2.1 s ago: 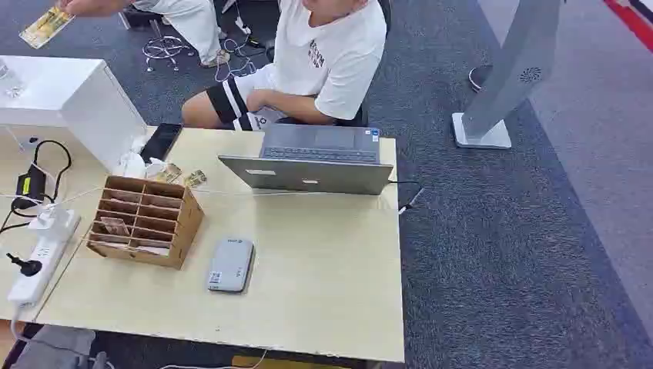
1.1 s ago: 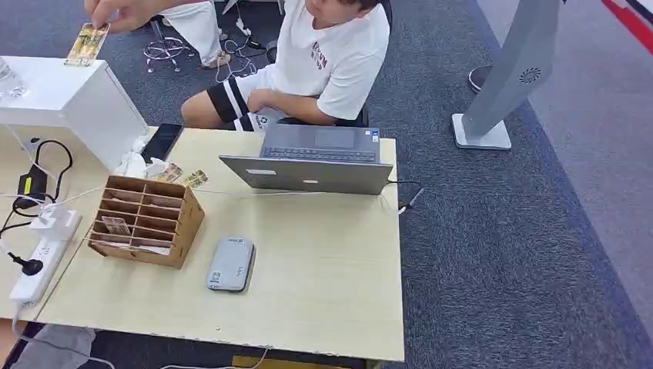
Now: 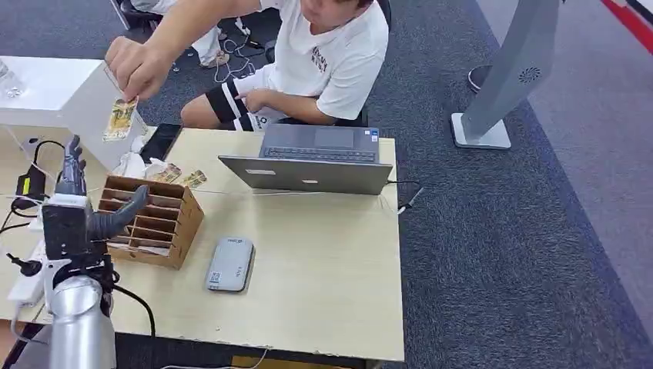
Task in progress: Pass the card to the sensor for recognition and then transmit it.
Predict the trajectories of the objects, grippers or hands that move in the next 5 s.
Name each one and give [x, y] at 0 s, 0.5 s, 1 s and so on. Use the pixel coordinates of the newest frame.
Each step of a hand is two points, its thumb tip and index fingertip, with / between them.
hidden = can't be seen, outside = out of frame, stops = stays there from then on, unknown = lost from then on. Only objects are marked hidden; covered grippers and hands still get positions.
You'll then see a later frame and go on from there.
yellow printed card: [120, 118] [143, 130] [182, 153] [180, 149] [186, 154] [194, 187] [199, 224] [219, 232] [228, 239] [225, 246] [222, 254]
robot hand: [145, 188]/[77, 137] [181, 177]/[131, 110] [190, 175]/[165, 102] [182, 151]/[179, 132] [191, 155]/[185, 139] [201, 192]/[198, 175] [207, 228]/[205, 212] [230, 237]/[227, 220] [238, 242]/[237, 223] [234, 249]/[232, 231] [230, 256]/[228, 239]
human hand on the left: [128, 99]/[121, 90] [149, 111]/[145, 102] [190, 137]/[184, 126] [199, 149]/[193, 135] [233, 108]/[221, 111] [251, 63]/[246, 60] outside outside outside outside outside
human hand on the right: [251, 103]/[250, 112] [251, 103]/[250, 112] [251, 103]/[250, 112] [251, 103]/[250, 112] [251, 103]/[250, 112] [238, 98]/[240, 108] [271, 116]/[267, 125] [242, 115]/[245, 127] [229, 111]/[227, 121] [265, 108]/[264, 118] [301, 105]/[302, 115]

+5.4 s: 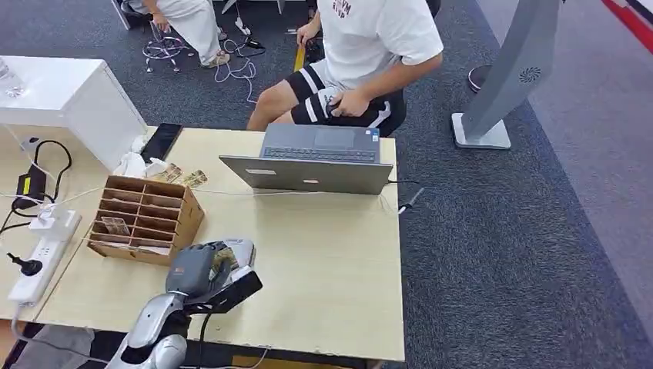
yellow printed card: [219, 260] [210, 261] [217, 249] [218, 247] [220, 246] [212, 215] [173, 90] [156, 64] hidden [202, 170] [202, 170]
robot hand: [228, 262]/[225, 245] [217, 263]/[212, 246] [223, 252]/[219, 236] [225, 250]/[221, 234] [226, 249]/[222, 232] [219, 218]/[213, 200] [180, 95]/[168, 72] [165, 80]/[150, 42] [165, 140]/[143, 54] [160, 236]/[150, 169] [145, 269]/[143, 204]
human hand on the left: [304, 43]/[299, 44] outside outside outside outside [231, 54]/[226, 54] [232, 56]/[227, 55] [230, 56]/[224, 55] [228, 56]/[223, 55] [230, 55]/[225, 54] [234, 54]/[229, 53]
human hand on the right: [331, 103]/[333, 113] [325, 105]/[329, 116] [281, 115]/[286, 124] [258, 117]/[260, 126] [236, 120]/[235, 128] [214, 114]/[210, 124] [193, 80]/[190, 97] [180, 76]/[181, 88] [204, 108]/[208, 118] [226, 95]/[231, 105] [247, 84]/[248, 98]

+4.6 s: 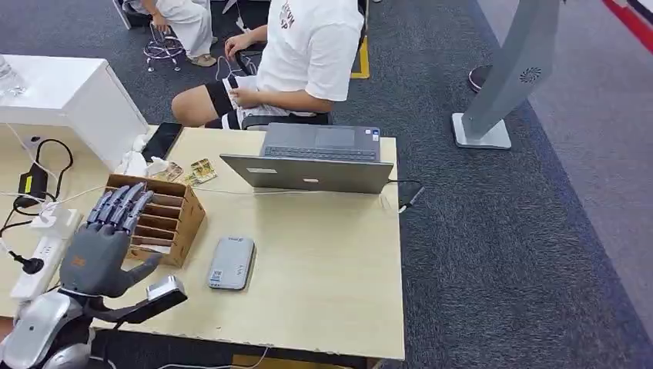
beige printed card: hidden hidden hidden [116, 228] [116, 228] [116, 228] hidden hidden [144, 236] [153, 192] [153, 144]
robot hand: [159, 255]/[151, 192] [144, 271]/[141, 206] [138, 276]/[135, 212] [137, 275]/[133, 214] [131, 272]/[124, 210] [133, 268]/[127, 207] [141, 263]/[135, 207] [139, 252]/[134, 223] [138, 238]/[135, 224] [144, 195]/[141, 179] [139, 146]/[138, 135]
human hand on the left: [231, 55]/[225, 54] [235, 54]/[230, 53] [237, 53]/[231, 52] [234, 52]/[229, 50] [235, 51]/[230, 49] [238, 51]/[233, 48] [238, 51]/[233, 48] [238, 51]/[233, 48] [235, 51]/[228, 49] [220, 53]/[207, 58] [198, 72]/[184, 90]
human hand on the right: [231, 92]/[236, 103] [248, 84]/[248, 97] [248, 82]/[248, 95] [241, 77]/[242, 90] [244, 81]/[244, 94] [247, 81]/[246, 94] [247, 81]/[246, 94] [247, 81]/[246, 94] [246, 80]/[246, 94] [239, 81]/[238, 95] [214, 92]/[215, 107]

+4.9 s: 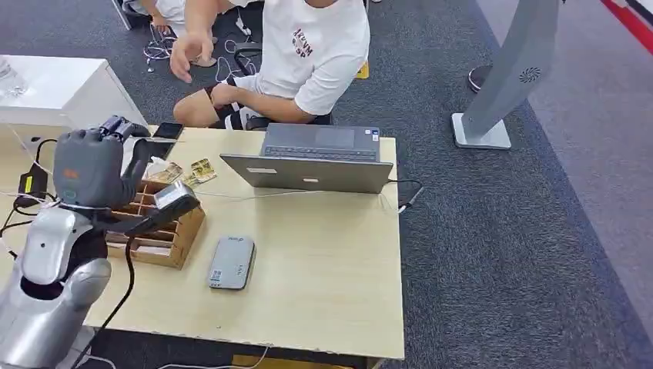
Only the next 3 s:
beige printed card: [155, 140] [143, 163] [131, 187] [119, 211] [116, 219] [113, 227] [109, 235]
robot hand: [143, 143]/[148, 130] [122, 161]/[100, 153] [101, 179]/[53, 175] [81, 198]/[5, 198] outside outside outside
human hand on the left: [204, 63]/[190, 82] [172, 108]/[161, 123] [141, 153]/[133, 164] [109, 198]/[104, 206] [127, 175]/[119, 181] [144, 152]/[135, 156] [161, 128]/[150, 132]
human hand on the right: [215, 91]/[216, 106] [210, 95]/[212, 111] [205, 99]/[207, 116] [200, 103]/[202, 120] [203, 102]/[204, 119] [206, 102]/[207, 118] [209, 101]/[209, 117]

